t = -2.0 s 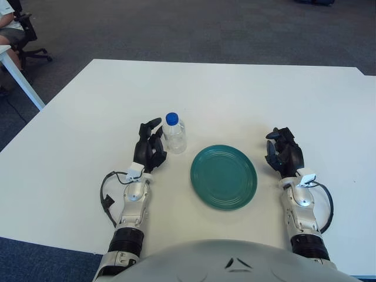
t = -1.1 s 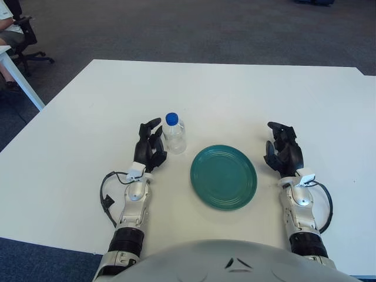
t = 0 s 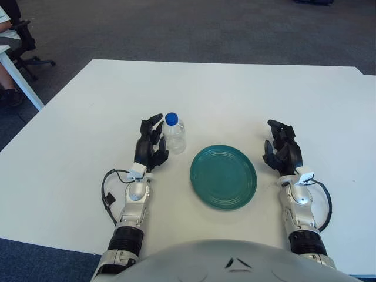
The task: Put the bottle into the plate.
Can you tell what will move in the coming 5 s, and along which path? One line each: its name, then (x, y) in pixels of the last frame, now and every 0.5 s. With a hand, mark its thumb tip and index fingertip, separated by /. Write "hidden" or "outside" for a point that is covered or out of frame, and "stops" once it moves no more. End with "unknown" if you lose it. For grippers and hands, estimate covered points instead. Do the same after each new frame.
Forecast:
clear bottle with blue cap: (175, 135) (176, 135) (177, 136) (178, 136) (178, 136) (180, 135) (182, 133) stops
hand on the left: (163, 137)/(162, 115) (174, 147)/(167, 116) (180, 164)/(166, 125) (181, 166)/(167, 125) (177, 159)/(159, 121) (176, 144)/(152, 114) (185, 136)/(161, 111) (189, 137)/(168, 114) (188, 140)/(173, 116) (188, 138)/(176, 116) (189, 138)/(177, 117)

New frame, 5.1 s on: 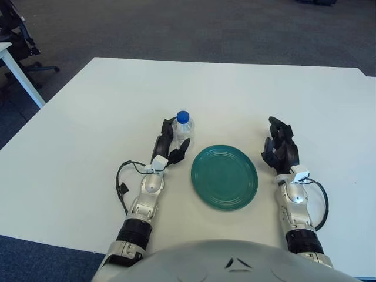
clear bottle with blue cap: (184, 133) (187, 133) (191, 134) (199, 134) (204, 133) (204, 136) (205, 137) (207, 139) (209, 141) (213, 143) (216, 145)
green round plate: (224, 177) (224, 177) (224, 177) (224, 178) (228, 182) (230, 185) (231, 187) (233, 190) (236, 193) stops
hand on the left: (190, 138)/(177, 117) (195, 139)/(181, 117) (201, 141)/(187, 118) (212, 144)/(195, 119) (216, 141)/(202, 121) (214, 143)/(203, 123) (214, 145)/(204, 124) (215, 147)/(206, 125) (217, 149)/(207, 125) (221, 150)/(213, 124) (225, 154)/(220, 126)

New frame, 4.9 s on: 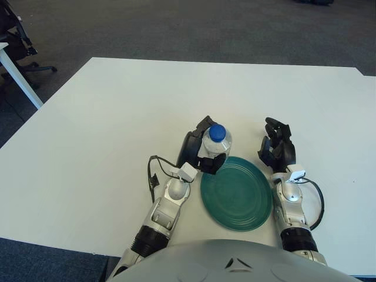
clear bottle with blue cap: (216, 145) (218, 146) (225, 163) (226, 172) (226, 179) (226, 176) (228, 175) (225, 175) (221, 169) (218, 163) (218, 159)
green round plate: (237, 194) (237, 194) (236, 193) (236, 192) (236, 190) (238, 185) (239, 182) (237, 178) (232, 171) (227, 160) (227, 156)
hand on the left: (225, 153)/(220, 126) (226, 155)/(223, 128) (232, 173)/(231, 143) (231, 182)/(232, 150) (229, 187)/(230, 154) (230, 184)/(230, 151) (237, 190)/(233, 152) (236, 192)/(234, 144) (231, 187)/(226, 134) (227, 178)/(219, 129) (225, 175)/(218, 128)

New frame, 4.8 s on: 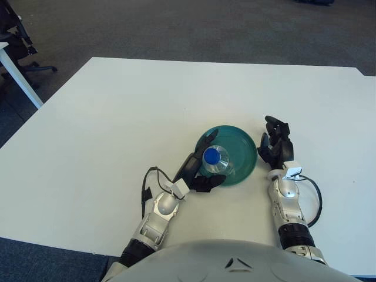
clear bottle with blue cap: (217, 162) (219, 156) (221, 152) (223, 156) (231, 156) (227, 156) (227, 155) (227, 155) (223, 156) (223, 150) (225, 151)
green round plate: (226, 156) (227, 158) (228, 159) (228, 159) (227, 155) (226, 153) (226, 153) (227, 154) (230, 156) (233, 158) (234, 159)
hand on the left: (226, 176)/(218, 129) (225, 173)/(217, 127) (222, 168)/(215, 127) (210, 159)/(213, 140) (213, 160)/(215, 149) (210, 159)/(213, 148) (209, 159)/(212, 148) (208, 159)/(210, 147) (204, 157)/(206, 145) (197, 141)/(204, 130) (182, 127)/(192, 115)

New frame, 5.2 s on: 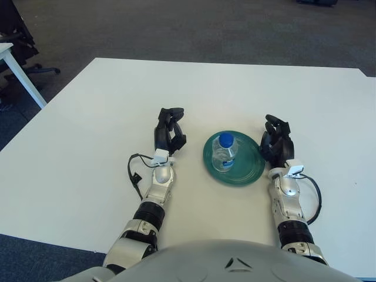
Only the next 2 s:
hand on the left: (175, 123)/(184, 110) (175, 122)/(182, 110) (177, 123)/(184, 112) (182, 126)/(190, 117) (187, 130)/(195, 123)

